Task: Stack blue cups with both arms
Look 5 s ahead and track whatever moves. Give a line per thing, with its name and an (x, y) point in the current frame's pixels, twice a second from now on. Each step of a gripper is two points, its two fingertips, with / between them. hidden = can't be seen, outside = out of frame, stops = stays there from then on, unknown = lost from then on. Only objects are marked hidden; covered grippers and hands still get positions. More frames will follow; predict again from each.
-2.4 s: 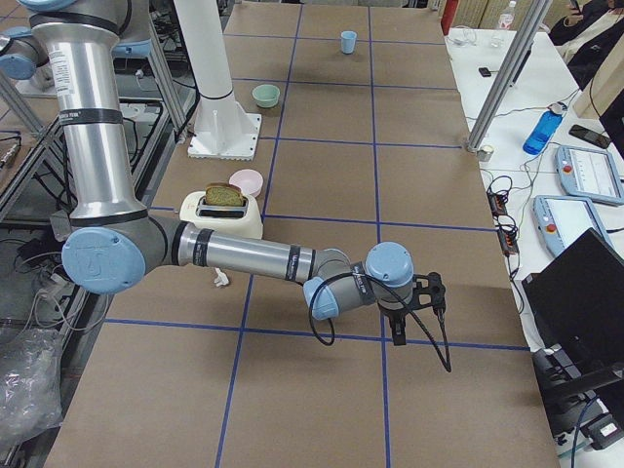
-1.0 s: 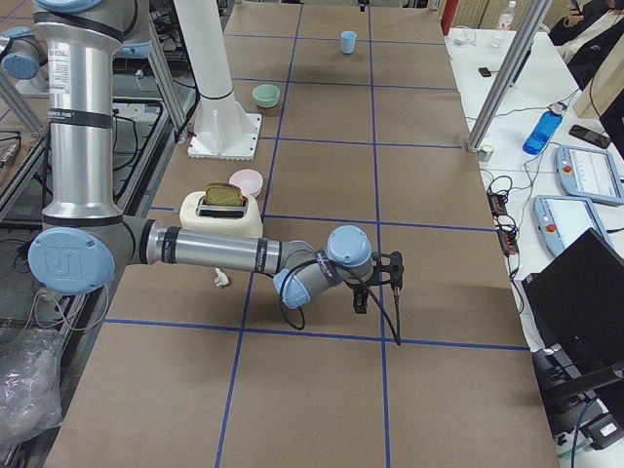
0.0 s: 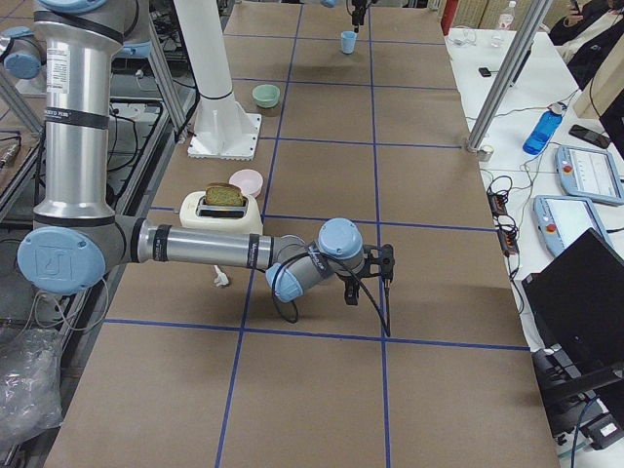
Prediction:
light blue cup: (348, 42) (348, 42) (349, 42) (354, 38) (359, 35) (363, 37) (362, 48) (362, 59) (361, 66) (360, 69) (357, 77)
left gripper: (352, 305)/(351, 299) (352, 305)/(352, 299) (353, 304)/(352, 298) (349, 303)/(348, 297) (345, 302)/(344, 296) (338, 302)/(338, 296) (326, 303)/(326, 296) (314, 304)/(314, 297) (306, 304)/(306, 298) (305, 303)/(305, 297) (310, 294)/(310, 290)
right gripper: (356, 32)/(357, 28) (352, 35)/(353, 32) (350, 38)/(350, 35) (355, 34)/(355, 31) (360, 30)/(360, 28) (363, 32)/(364, 29) (363, 42)/(363, 39) (362, 52)/(363, 49) (361, 60)/(362, 57) (360, 63)/(360, 60) (357, 70)/(358, 67)

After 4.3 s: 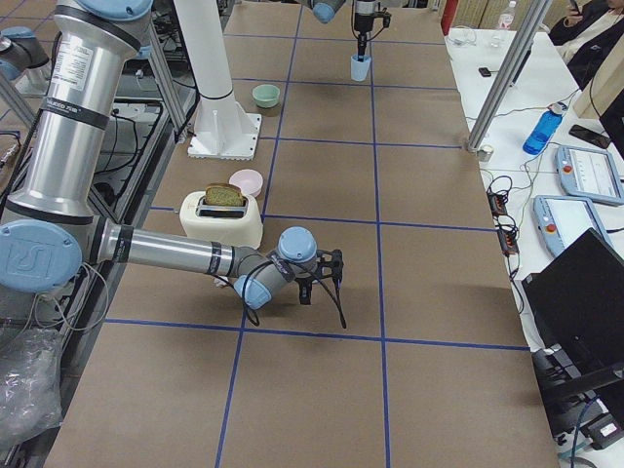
light blue cup: (360, 68) (359, 72) (352, 91) (345, 112) (339, 128) (336, 133) hidden hidden (336, 134) stops
light blue cup: hidden hidden hidden hidden (383, 208) (386, 204) (390, 182) (390, 147) (365, 119) (349, 113) (340, 115)
left gripper: (305, 304)/(305, 298) (304, 299)/(304, 295) (329, 278)/(329, 274) (356, 256)/(356, 252) (380, 230)/(380, 226) (390, 217)/(390, 213) (394, 192)/(394, 188) (390, 154)/(390, 150) (360, 124)/(361, 121) (343, 118)/(345, 116) (336, 119)/(339, 118)
right gripper: (361, 61)/(361, 58) (359, 65)/(360, 62) (353, 85)/(353, 82) (346, 106)/(346, 103) (339, 122)/(339, 118) (336, 128)/(336, 123) (343, 115)/(343, 110) (356, 87)/(357, 82) (378, 48)/(379, 44) (388, 30)/(389, 27) (392, 23)/(393, 20)

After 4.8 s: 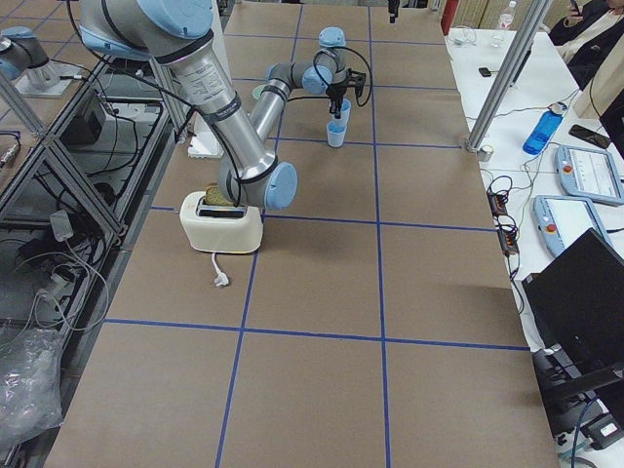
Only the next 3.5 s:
light blue cup: (341, 112) (339, 119) (338, 126) (336, 131) stops
left gripper: (335, 117)/(338, 116) (336, 120)/(339, 119) (337, 123)/(340, 122) (348, 136)/(351, 134) (388, 174)/(388, 169) (404, 245)/(405, 239) (413, 302)/(414, 295) (416, 336)/(417, 330)
right gripper: (392, 23)/(393, 20) (392, 23)/(393, 20) (392, 23)/(393, 20) (391, 21)/(392, 17) (387, 11)/(388, 8) outside outside outside

